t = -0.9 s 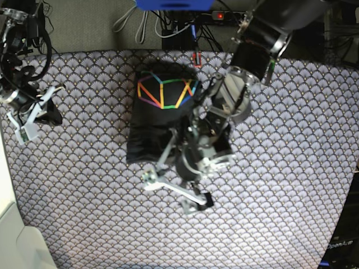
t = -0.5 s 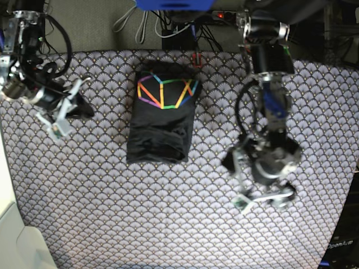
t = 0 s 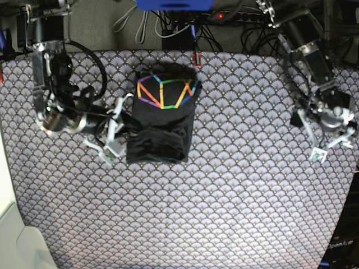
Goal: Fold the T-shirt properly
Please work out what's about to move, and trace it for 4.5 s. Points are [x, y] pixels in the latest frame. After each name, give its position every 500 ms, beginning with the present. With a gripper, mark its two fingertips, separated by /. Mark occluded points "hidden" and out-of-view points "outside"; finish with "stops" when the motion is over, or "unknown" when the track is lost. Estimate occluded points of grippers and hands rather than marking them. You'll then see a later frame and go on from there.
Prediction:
robot's left gripper: [336, 139]/[305, 129] outside/[328, 102] outside/[335, 100] outside/[334, 100] outside/[337, 107] outside/[337, 106] outside/[335, 111] outside/[336, 99] [350, 82]/[346, 81] [310, 28]/[310, 28]
robot's right gripper: [140, 128]/[140, 129] [170, 138]/[169, 139] [178, 154]/[178, 154] [176, 160]/[176, 160] [187, 106]/[186, 106] [187, 96]/[186, 96] [181, 69]/[181, 70] [127, 46]/[127, 47] [79, 38]/[78, 38] [56, 10]/[56, 11]

